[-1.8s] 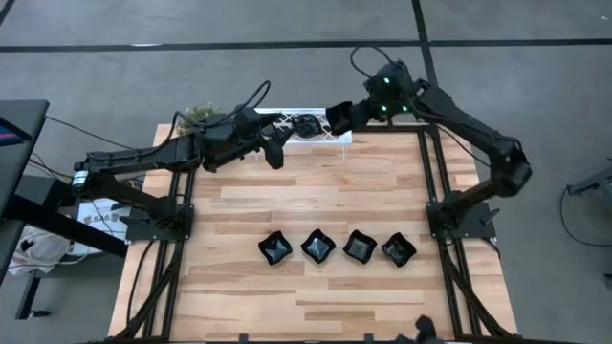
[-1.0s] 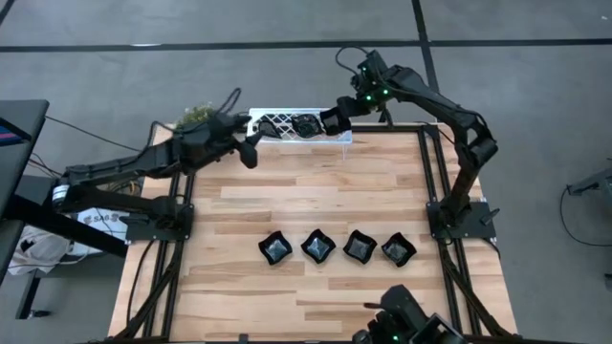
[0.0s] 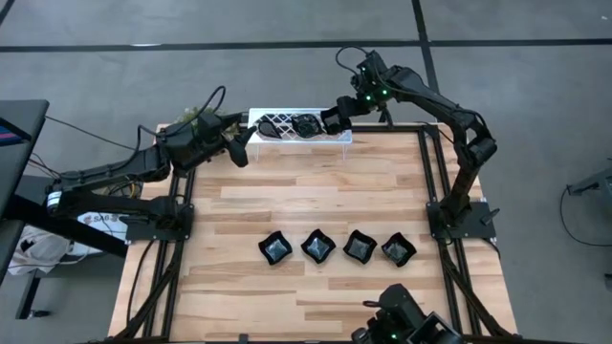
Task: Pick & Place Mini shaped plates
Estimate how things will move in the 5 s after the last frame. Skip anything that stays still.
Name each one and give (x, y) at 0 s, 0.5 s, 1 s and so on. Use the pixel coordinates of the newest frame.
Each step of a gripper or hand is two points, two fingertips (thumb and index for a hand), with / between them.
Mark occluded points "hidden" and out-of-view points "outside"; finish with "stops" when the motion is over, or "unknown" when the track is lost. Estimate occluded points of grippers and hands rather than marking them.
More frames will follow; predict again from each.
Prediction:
right gripper: (338, 116)/(340, 119) (338, 116)/(340, 120) (338, 117)/(340, 120) (337, 116)/(341, 121) (337, 112)/(344, 121) (350, 113)/(359, 123) (370, 160)/(384, 172) (361, 191)/(374, 203) (351, 204)/(364, 215) (361, 231)/(376, 239) (367, 247)/(382, 254)

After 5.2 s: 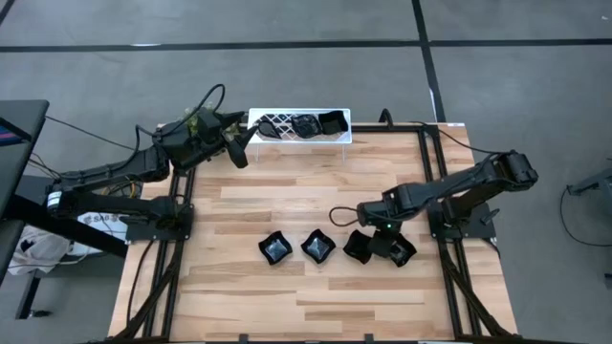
black square mini dish: (399, 249) (399, 249) (399, 249) (399, 249) (399, 249) (399, 249) (399, 249) (397, 248) (402, 245) (373, 217) (355, 160)
right gripper: (370, 248)/(385, 256) (382, 254)/(399, 263) (388, 252)/(401, 262) (390, 251)/(403, 262) (390, 251)/(403, 262) (391, 252)/(403, 261) (393, 253)/(401, 259) (395, 252)/(399, 255) (401, 247)/(404, 250) (379, 216)/(382, 220) (360, 157)/(364, 160)

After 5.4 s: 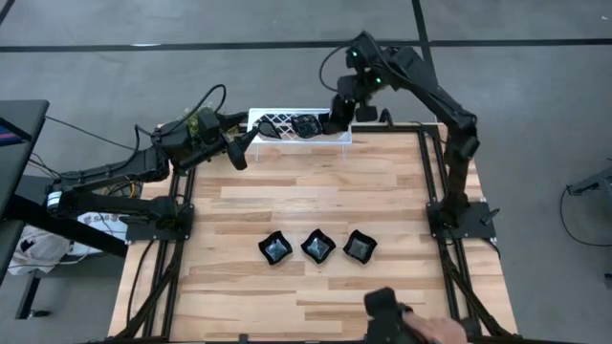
human hand: (417, 334)/(403, 315) (405, 328)/(388, 309) (396, 323)/(377, 304) (396, 323)/(378, 305) (396, 322)/(377, 303) (398, 321)/(380, 301) (413, 331)/(396, 311) (411, 332)/(393, 313) stops

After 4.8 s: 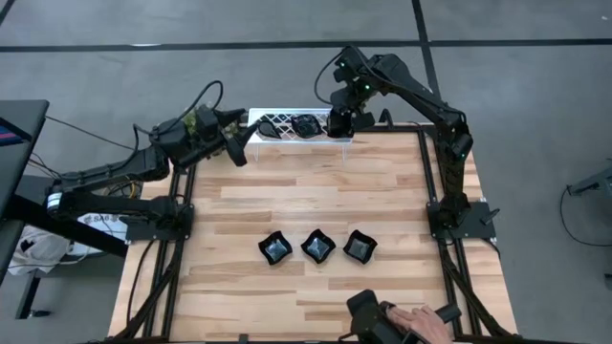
black square mini dish: (360, 247) (360, 247) (360, 247) (360, 247) (360, 247) (360, 247) (360, 247) (360, 247) (361, 250) (363, 253) (359, 228)
right gripper: (338, 114)/(349, 121) (341, 103)/(355, 114) (361, 126)/(378, 136) (375, 185)/(391, 193) (367, 228)/(383, 235) (362, 240)/(378, 247) (361, 242)/(377, 248) (362, 243)/(376, 249) (364, 246)/(374, 251) (366, 250)/(373, 253) (364, 226)/(368, 228)

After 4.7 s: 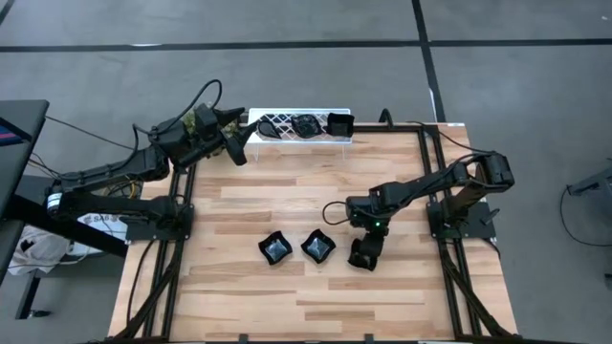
black square mini dish: (363, 254) (357, 211) (350, 168) (349, 138) (349, 123) (344, 120) (343, 120) (342, 121) (340, 123) stops
right gripper: (367, 251)/(372, 253) (361, 208)/(366, 211) (355, 165)/(359, 169) (354, 135)/(358, 139) (354, 120)/(358, 124) (350, 118)/(354, 121) (349, 118)/(352, 120) (347, 118)/(352, 122) (346, 116)/(355, 122) (346, 112)/(361, 120) (365, 105)/(382, 119)

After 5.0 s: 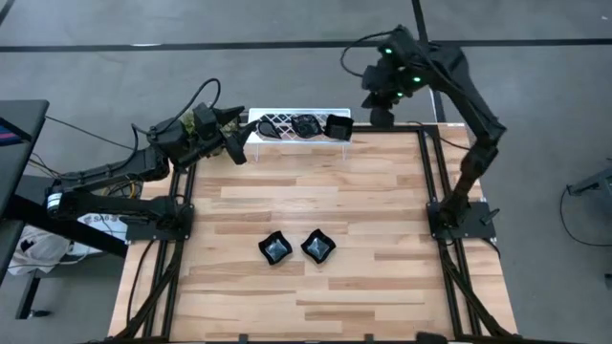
black square mini dish: (275, 247) (275, 247) (275, 247) (275, 247) (275, 247) (275, 247) (275, 247) (275, 247) (275, 247) (275, 247) (279, 231)
left gripper: (245, 107)/(259, 121) (266, 126)/(277, 141) (287, 144)/(294, 160) (285, 173)/(286, 188) (277, 205)/(272, 217) (271, 231)/(261, 240) (274, 232)/(263, 243) (276, 235)/(265, 245) (278, 239)/(267, 247) (274, 241)/(271, 245) (276, 224)/(273, 228)
right gripper: (365, 105)/(382, 119) (372, 135)/(382, 144) (379, 165)/(382, 168) (382, 175)/(384, 177) (384, 181)/(386, 183) (385, 185)/(387, 187) (385, 183)/(387, 184) stops

